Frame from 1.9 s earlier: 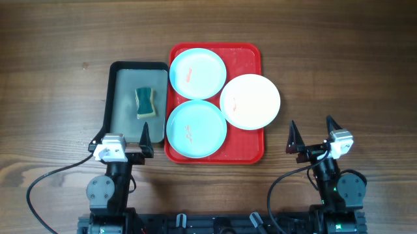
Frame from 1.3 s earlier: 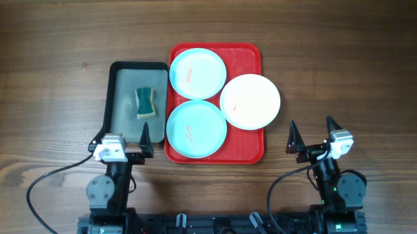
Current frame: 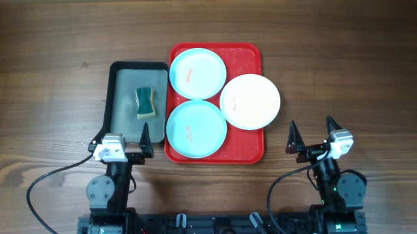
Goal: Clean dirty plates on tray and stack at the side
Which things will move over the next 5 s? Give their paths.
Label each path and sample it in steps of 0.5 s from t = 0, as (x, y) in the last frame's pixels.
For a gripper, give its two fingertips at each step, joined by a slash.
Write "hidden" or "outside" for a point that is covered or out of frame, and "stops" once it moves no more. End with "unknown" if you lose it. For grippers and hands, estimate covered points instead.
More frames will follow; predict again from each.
robot's left gripper: (109, 123)/(144, 124) (109, 123)/(144, 124) (109, 123)/(144, 124) (109, 123)/(144, 124) (109, 123)/(144, 124) (109, 123)/(144, 124) (109, 122)/(145, 123) (114, 118)/(150, 123) (107, 86)/(145, 86) (133, 91)/(147, 89) (128, 98)/(144, 93)
robot's right gripper: (292, 121)/(326, 117) (292, 121)/(326, 117) (292, 121)/(326, 117) (292, 121)/(326, 117) (292, 121)/(326, 117) (292, 121)/(326, 117) (295, 120)/(329, 116) (292, 121)/(327, 112) (296, 94)/(331, 91) (269, 89)/(280, 91) (224, 125)/(240, 124)

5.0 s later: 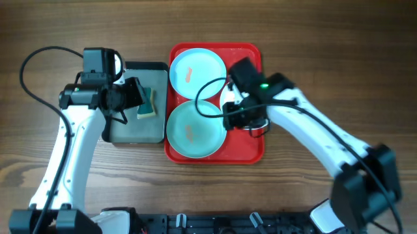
green and yellow sponge: (145, 103) (145, 103) (145, 103) (145, 103) (145, 103) (145, 103) (145, 103) (145, 103) (145, 104) (144, 105) (137, 91)
robot's left gripper: (128, 98)/(144, 93) (127, 100)/(143, 95) (128, 99)/(142, 94) (128, 100)/(142, 95) (129, 99)/(142, 95) (132, 101)/(145, 97) (136, 102)/(150, 98) (141, 102)/(147, 101) (140, 104)/(147, 103) (143, 104)/(145, 104) (141, 95)/(141, 95)
robot's right gripper: (224, 125)/(240, 124) (218, 132)/(227, 131) (222, 126)/(228, 126) (223, 126)/(226, 126) (225, 127)/(225, 127) (224, 126)/(224, 126) stops

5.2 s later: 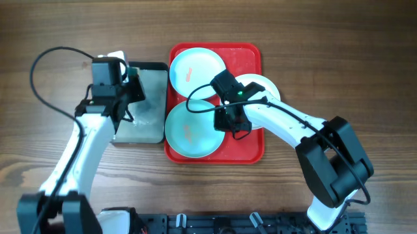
green and yellow sponge: (134, 82) (130, 78) (130, 78) (132, 83) (133, 82) (134, 82) (141, 89) (157, 100) (173, 111) (180, 118) (181, 122)
robot's left gripper: (133, 83)/(133, 83) (128, 79)/(129, 79) (129, 79)/(129, 79) (131, 84)/(131, 84) (130, 77)/(130, 77) (134, 79)/(134, 79) (138, 89)/(138, 89) (147, 92)/(147, 92) (175, 112)/(175, 112) (188, 122)/(188, 122) (181, 122)/(182, 122)

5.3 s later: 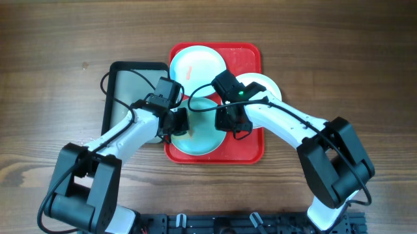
green and yellow sponge: (182, 124) (182, 125) (183, 126) (186, 129) (191, 131) (193, 131) (196, 130) (203, 125) (206, 124) (206, 120) (194, 109)
robot's left gripper: (182, 125)/(182, 125) (183, 126)/(183, 126) (187, 129)/(187, 129) (189, 130)/(189, 130) (195, 132)/(195, 132) (196, 131)/(196, 131) (199, 130)/(199, 129) (207, 125)/(208, 125) (209, 125)/(209, 125) (214, 125)/(214, 125) (204, 115)/(204, 115)

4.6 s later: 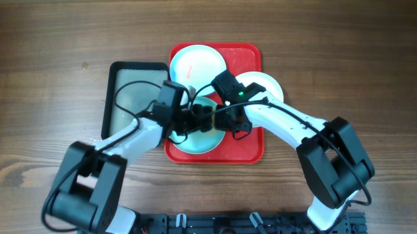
teal plate: (197, 125) (197, 125) (196, 125) (197, 126) (197, 125) (198, 120) (188, 97) (175, 70) (155, 63) (142, 58) (137, 53)
green and yellow sponge: (206, 119) (191, 106) (177, 99) hidden hidden hidden hidden hidden hidden hidden hidden
robot's left gripper: (211, 122)/(211, 122) (200, 111)/(200, 111) (158, 93)/(158, 93) (128, 101)/(128, 101) (127, 104)/(127, 104) (127, 104)/(127, 104) (128, 106)/(128, 106) (129, 109)/(129, 109) (129, 112)/(129, 112) stops
robot's right gripper: (225, 127)/(225, 127) (221, 127)/(227, 127) (220, 128)/(227, 129) (224, 129)/(224, 129) (225, 124)/(226, 124) (228, 120)/(228, 120) (219, 90)/(219, 90) (206, 67)/(206, 67) (177, 59)/(177, 59) (167, 47)/(167, 47) (163, 36)/(163, 36)

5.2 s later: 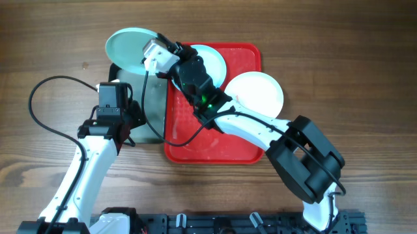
teal plate: (137, 51) (131, 51) (128, 52) (135, 63) (142, 67) (176, 61) (235, 53) (294, 59) (315, 69) (307, 80) (300, 82)
robot's right gripper: (158, 36)/(158, 36) (154, 36)/(154, 36) (154, 36)/(155, 36) (164, 47)/(164, 46) (167, 54)/(167, 54) (208, 45)/(209, 45) (271, 50)/(271, 50) (338, 65)/(338, 65) (346, 83)/(346, 83) (336, 88)/(336, 88) (324, 86)/(326, 86)

